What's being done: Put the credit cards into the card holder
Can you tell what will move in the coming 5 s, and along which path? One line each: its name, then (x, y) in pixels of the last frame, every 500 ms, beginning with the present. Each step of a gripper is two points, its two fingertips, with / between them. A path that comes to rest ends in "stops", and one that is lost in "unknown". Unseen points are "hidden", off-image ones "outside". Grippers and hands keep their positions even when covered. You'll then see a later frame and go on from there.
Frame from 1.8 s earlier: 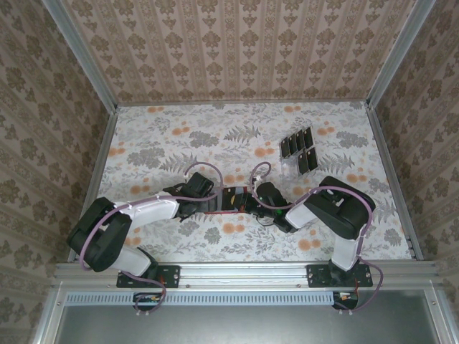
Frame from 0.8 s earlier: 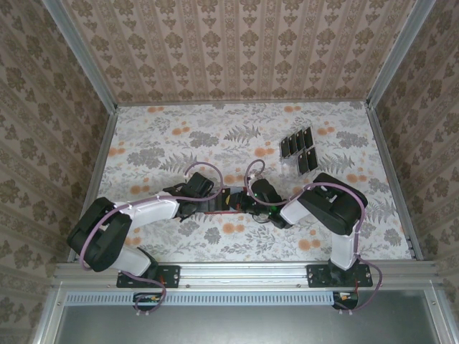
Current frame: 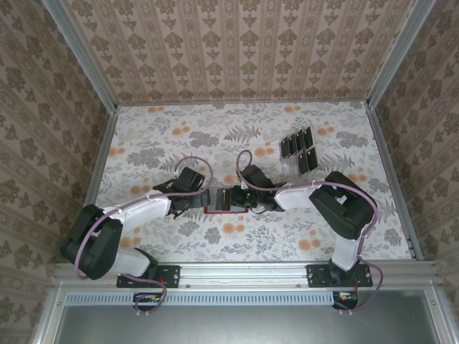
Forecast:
black credit card: (224, 199) (223, 199) (221, 199) (219, 198) (219, 198) (217, 198) (213, 199) (210, 199) stops
robot's left gripper: (178, 198)/(203, 196) (177, 202)/(201, 200) (176, 204)/(201, 202) (176, 204)/(201, 201) (174, 202)/(198, 199) (173, 203)/(197, 200) (173, 203)/(198, 200) (172, 202)/(196, 198) (169, 203)/(193, 198) (169, 200)/(193, 196) (174, 198)/(199, 194)
robot's right gripper: (226, 199)/(231, 200) (226, 199)/(230, 199) (224, 197)/(227, 198) (223, 197)/(229, 198) (223, 193)/(228, 194) (223, 195)/(226, 196) (220, 195)/(222, 196) (217, 198)/(219, 198) (215, 198)/(218, 198) (212, 192)/(220, 193) (222, 186)/(231, 185)

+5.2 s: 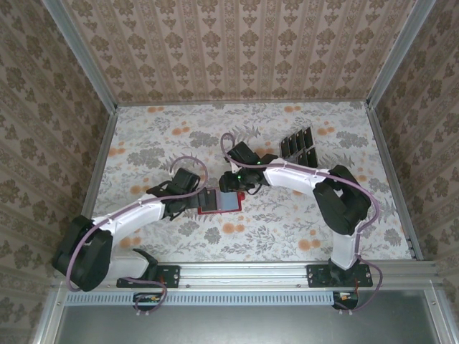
robot's left gripper: (177, 199)/(201, 196) (179, 199)/(204, 196) (184, 198)/(209, 196) (187, 198)/(212, 196) (185, 201)/(210, 201) (195, 203)/(219, 204) (193, 203)/(217, 204) (193, 203)/(217, 203) (193, 203)/(217, 203) (193, 203)/(217, 203) (182, 194)/(207, 192)
robot's right gripper: (222, 188)/(231, 187) (222, 195)/(231, 194) (216, 193)/(224, 194) (216, 192)/(224, 194) (216, 192)/(224, 194) (216, 192)/(224, 194) (216, 192)/(223, 194) (224, 185)/(232, 187) (226, 188)/(234, 191) (222, 190)/(230, 192) (217, 193)/(225, 195)

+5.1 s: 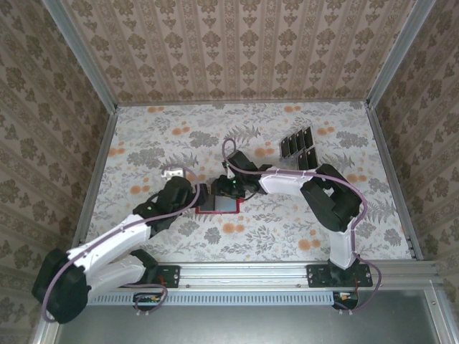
robot's left gripper: (176, 191)/(201, 188) (167, 195)/(192, 189) (168, 195)/(192, 190) (173, 199)/(197, 195) (176, 199)/(200, 195) stops
robot's right gripper: (212, 193)/(221, 194) (196, 195)/(204, 196) (197, 185)/(205, 186) (232, 166)/(241, 168) (286, 163)/(296, 163) (299, 161)/(309, 161) (300, 161)/(309, 161) (301, 160)/(310, 160) (302, 160)/(311, 160) (301, 160)/(308, 161) (300, 160)/(304, 160)

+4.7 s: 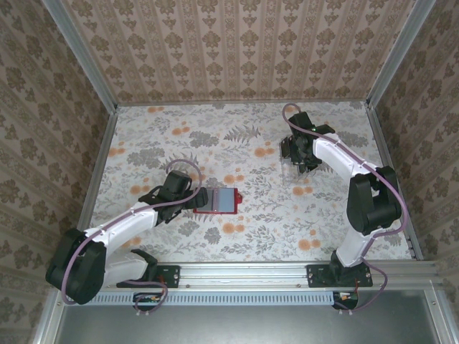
black credit card: (302, 163) (301, 163) (298, 158) (295, 153) (266, 170) (227, 195) (223, 196) stops
robot's left gripper: (178, 198)/(202, 194) (178, 197)/(202, 194) (178, 197)/(202, 194) (177, 197)/(201, 194) (175, 197)/(199, 196) (176, 200)/(200, 198) (177, 202)/(201, 201) (173, 204)/(197, 202) stops
robot's right gripper: (300, 160)/(306, 161) (301, 160)/(304, 160) (300, 160)/(301, 160) (300, 153)/(300, 153) (262, 170)/(263, 170) (229, 194)/(229, 194) (226, 194)/(227, 194) stops

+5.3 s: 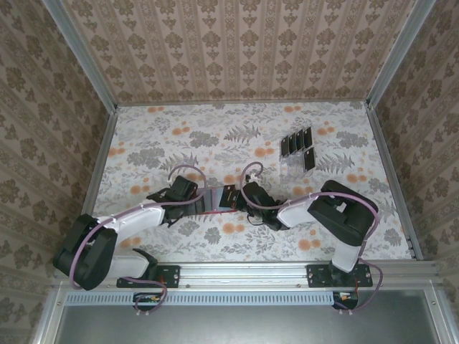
black credit card: (227, 196) (237, 192) (227, 190) (221, 190) (219, 191) (220, 192) (220, 194) (221, 196) stops
robot's right gripper: (232, 195)/(232, 195) (241, 191)/(242, 191) (230, 188)/(230, 188) (223, 187)/(223, 188) (222, 189)/(223, 190) (224, 192)/(224, 192) (223, 193)/(223, 193) (225, 196)/(225, 196) stops

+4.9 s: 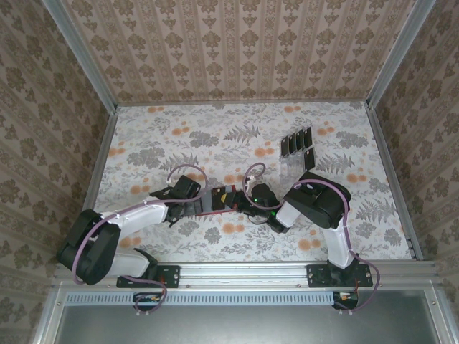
red card holder: (215, 201) (216, 201) (216, 201) (217, 201) (218, 201) (222, 201) (225, 201) (217, 206) stops
black credit card: (205, 201) (205, 201) (205, 201) (206, 201) (207, 201) (211, 203) (214, 204) (205, 209) stops
black credit card: (219, 199) (218, 199) (218, 199) (218, 199) (221, 198) (225, 198) (225, 199) (214, 205) stops
robot's right gripper: (222, 198)/(223, 198) (222, 198)/(223, 198) (222, 199)/(223, 199) (220, 198)/(221, 198) (217, 194)/(222, 197) (221, 195)/(229, 197) (223, 197)/(233, 197) (212, 205)/(222, 204) (216, 200)/(225, 199) (216, 197)/(223, 197) (216, 199)/(220, 199)

